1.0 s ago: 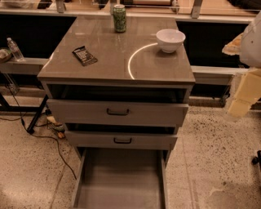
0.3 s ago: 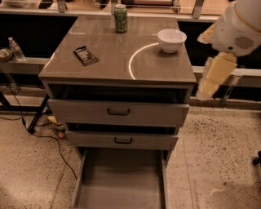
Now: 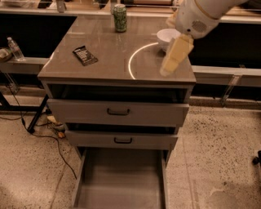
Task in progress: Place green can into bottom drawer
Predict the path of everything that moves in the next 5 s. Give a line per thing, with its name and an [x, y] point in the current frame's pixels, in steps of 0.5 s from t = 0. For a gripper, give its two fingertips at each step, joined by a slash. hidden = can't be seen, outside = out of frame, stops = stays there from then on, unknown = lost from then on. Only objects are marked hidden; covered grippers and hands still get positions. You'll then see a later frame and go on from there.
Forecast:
robot gripper: [164, 74]/[167, 22] [118, 49]/[128, 2] [105, 42]/[117, 0] [107, 41]/[122, 1] [112, 40]/[132, 4] [104, 32]/[125, 3] [95, 27]/[114, 1] [97, 26]/[119, 1] [102, 22]/[133, 0] [107, 24]/[141, 5] [103, 29]/[136, 13]

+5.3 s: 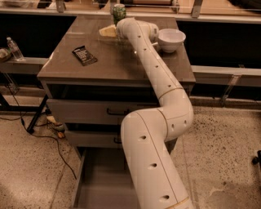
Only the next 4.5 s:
robot gripper: [100, 32]/[132, 18] [99, 29]/[132, 15] [97, 26]/[131, 11] [97, 22]/[132, 5] [99, 17]/[130, 0] [100, 16]/[129, 0] [105, 16]/[131, 0] [106, 17]/[136, 0] outside outside

